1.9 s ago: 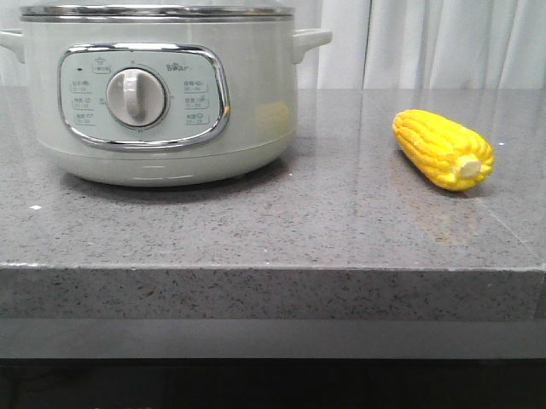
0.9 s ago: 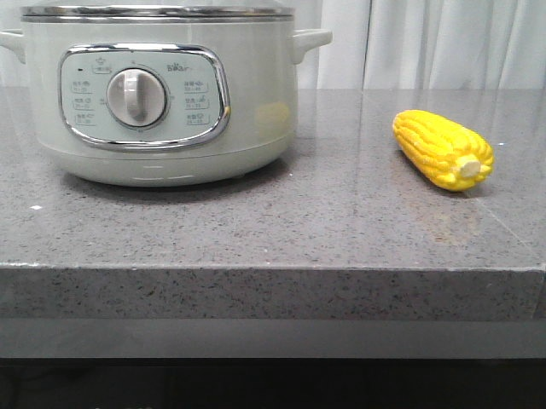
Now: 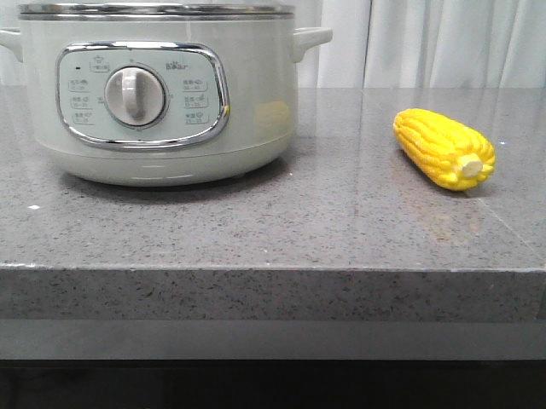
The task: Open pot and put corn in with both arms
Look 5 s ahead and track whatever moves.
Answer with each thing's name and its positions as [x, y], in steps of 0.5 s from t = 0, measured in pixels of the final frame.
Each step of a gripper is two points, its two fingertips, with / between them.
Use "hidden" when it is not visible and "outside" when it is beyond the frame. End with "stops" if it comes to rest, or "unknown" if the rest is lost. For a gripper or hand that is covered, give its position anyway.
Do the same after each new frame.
robot's right gripper: outside outside outside outside outside outside outside outside outside outside [540, 63]/outside

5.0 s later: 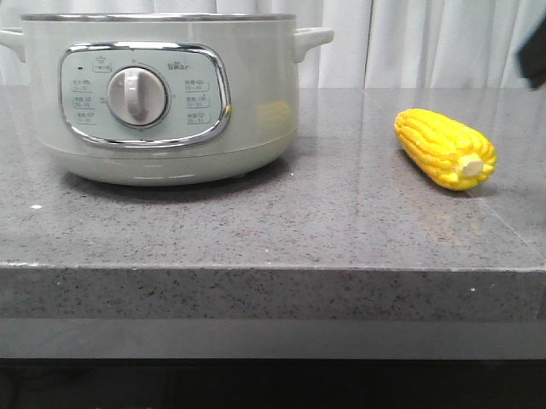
yellow corn cob: [444, 149] [446, 150] [445, 131] hidden hidden hidden hidden hidden hidden hidden hidden
robot's right gripper: [543, 63]/outside [425, 113]/[480, 124] [427, 117]/[461, 125] outside [183, 12]/[219, 22] [180, 15]/[221, 26] outside outside outside outside outside

